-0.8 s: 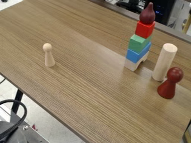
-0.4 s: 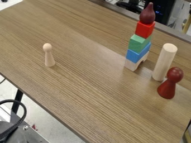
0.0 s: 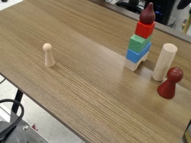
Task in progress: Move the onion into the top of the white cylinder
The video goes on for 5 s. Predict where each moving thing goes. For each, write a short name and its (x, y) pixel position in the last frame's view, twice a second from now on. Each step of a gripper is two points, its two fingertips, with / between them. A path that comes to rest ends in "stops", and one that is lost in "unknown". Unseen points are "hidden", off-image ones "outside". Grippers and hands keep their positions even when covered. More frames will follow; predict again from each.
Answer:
dark purple wooden onion: (147, 15) (147, 15) (147, 15) (147, 15) (147, 15) (149, 12) (150, 9) (164, 18) (172, 40) stops
black robot gripper: (155, 0)/(178, 9) (145, 2)/(168, 12) (139, 2)/(162, 13) (137, 7)/(161, 18) (135, 12)/(159, 24) (137, 12)/(158, 23) (140, 9)/(157, 18) (153, 18)/(170, 27) (161, 39)/(178, 50) stops

